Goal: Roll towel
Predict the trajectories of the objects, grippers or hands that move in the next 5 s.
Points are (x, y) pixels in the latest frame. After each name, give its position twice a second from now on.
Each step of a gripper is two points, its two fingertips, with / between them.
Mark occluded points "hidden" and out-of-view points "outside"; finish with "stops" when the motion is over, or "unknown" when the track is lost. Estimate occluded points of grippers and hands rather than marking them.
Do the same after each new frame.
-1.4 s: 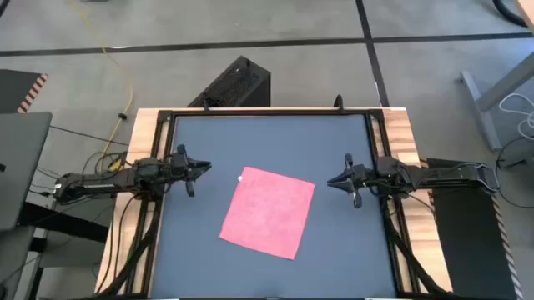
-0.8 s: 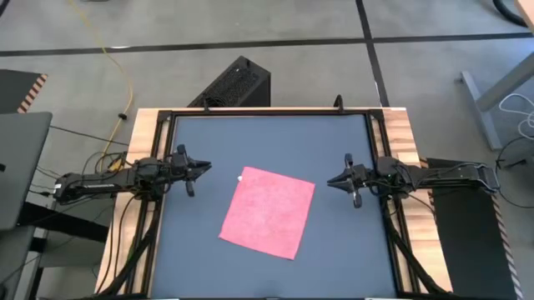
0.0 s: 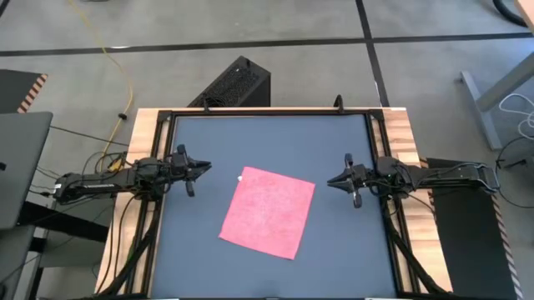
robot's left gripper: (210, 163)/(211, 165) (210, 163)/(211, 165) (210, 163)/(211, 165) (210, 163)/(211, 165) (210, 163)/(211, 165) (210, 163)/(211, 165) (211, 164)/(211, 166) (211, 164)/(211, 165) (212, 170)/(212, 171) (218, 175)/(218, 177) (221, 201)/(220, 204)
robot's right gripper: (327, 185)/(326, 182) (327, 185)/(326, 182) (327, 185)/(326, 182) (327, 185)/(326, 182) (327, 185)/(326, 182) (327, 185)/(326, 182) (327, 185)/(326, 182) (327, 185)/(326, 182) (327, 182)/(326, 179) (323, 169)/(323, 166) (293, 215)/(292, 211)

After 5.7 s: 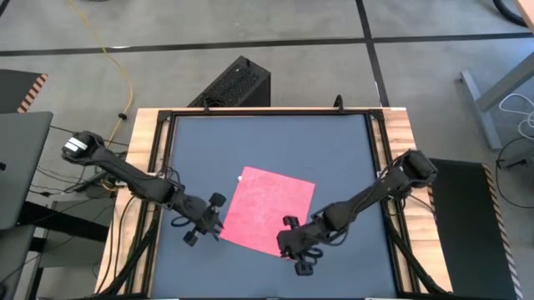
pink towel: (268, 212) (268, 212) (268, 212) (268, 212) (268, 212) (267, 211) (260, 214) (253, 213) (259, 193) (261, 186) (263, 182)
robot's left gripper: (225, 229)/(223, 233) (231, 235)/(224, 244) (230, 230)/(224, 240) (229, 231)/(223, 240) (228, 230)/(222, 239) (223, 232)/(223, 232) (226, 214)/(226, 214) (208, 193)/(208, 193) (229, 161)/(229, 161) (234, 163)/(234, 163) (232, 180)/(232, 180)
robot's right gripper: (283, 260)/(282, 257) (287, 270)/(286, 263) (289, 269)/(286, 257) (288, 266)/(287, 256) (289, 263)/(289, 254) (290, 255)/(290, 254) (286, 244)/(286, 244) (284, 214)/(284, 214) (286, 167)/(286, 167) (293, 167)/(293, 167) (296, 188)/(296, 188)

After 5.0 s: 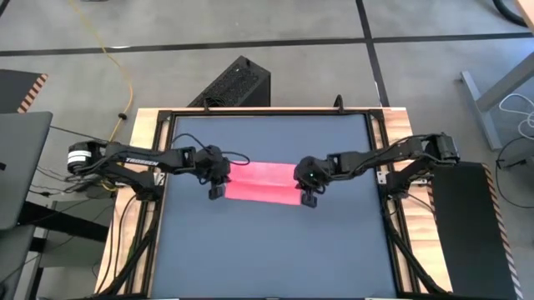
pink towel: (263, 182) (263, 184) (263, 186) (262, 188) (262, 188) (262, 188) (257, 190) (249, 193) (249, 193) (252, 191) (255, 191)
robot's left gripper: (232, 180)/(232, 180) (233, 185)/(233, 185) (232, 191)/(232, 191) (229, 193)/(229, 195) (224, 191)/(224, 195) (237, 191)/(237, 193) (236, 194)/(236, 194) (224, 184)/(224, 184) (239, 165)/(239, 165) (243, 163)/(243, 163) (254, 153)/(254, 153)
robot's right gripper: (296, 188)/(296, 188) (295, 198)/(295, 198) (295, 204)/(295, 204) (294, 214)/(295, 208) (288, 198)/(290, 190) (289, 180)/(289, 179) (289, 184)/(289, 184) (278, 204)/(278, 204) (279, 191)/(279, 191) (284, 198)/(284, 197) (275, 206)/(275, 205)

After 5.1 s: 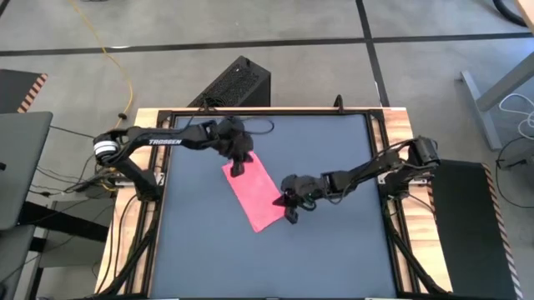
robot's left gripper: (254, 163)/(254, 163) (247, 191)/(247, 191) (241, 186)/(241, 186) (239, 186)/(239, 186) (233, 178)/(233, 178) (242, 159)/(242, 159) (257, 161)/(257, 161) (263, 161)/(263, 161) (235, 203)/(235, 203) (233, 216)/(230, 223) (239, 227)/(234, 235)
robot's right gripper: (271, 200)/(272, 200) (260, 158)/(260, 158) (252, 159)/(252, 158) (262, 161)/(262, 161) (268, 177)/(268, 177) (276, 204)/(276, 203) (274, 218)/(274, 218) (270, 220)/(271, 219) (276, 238)/(274, 233) (274, 230)/(272, 221) (272, 230)/(269, 221)

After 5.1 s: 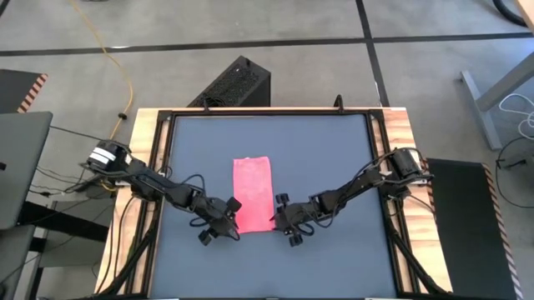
pink towel: (254, 195) (254, 195) (254, 196) (254, 197) (254, 199) (255, 202) (255, 202) (255, 202) (257, 205) (259, 208) (259, 209)
robot's left gripper: (240, 228)/(234, 235) (236, 228)/(234, 232) (235, 229)/(235, 229) (233, 232)/(233, 232) stops
robot's right gripper: (272, 230)/(270, 221) (274, 235)/(271, 227) (274, 231)/(272, 223) (274, 233)/(272, 228) (273, 235)/(273, 235) (273, 247)/(272, 236) (268, 246)/(266, 236) (269, 239)/(269, 239) (269, 246)/(270, 245) (265, 247)/(265, 246) (269, 247)/(270, 247)

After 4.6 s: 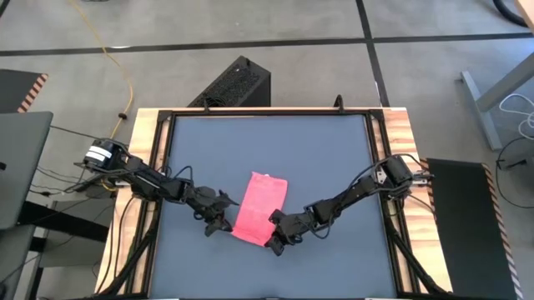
robot's left gripper: (229, 232)/(229, 232) (229, 232)/(229, 232) (227, 232)/(227, 232) (229, 217)/(229, 218) (237, 222)/(236, 226) (236, 235)/(234, 239) (239, 232)/(237, 235) (242, 227)/(240, 233) (242, 225)/(240, 231) (238, 228)/(238, 228) (237, 229)/(237, 229)
robot's right gripper: (265, 247)/(265, 247) (270, 248)/(270, 247) (272, 243)/(272, 243) (274, 241)/(274, 241) (273, 239)/(273, 238) (272, 237)/(272, 236) (271, 237)/(272, 237) (271, 239)/(271, 238) (270, 239)/(271, 239) (268, 239)/(271, 238) (273, 233)/(275, 231)

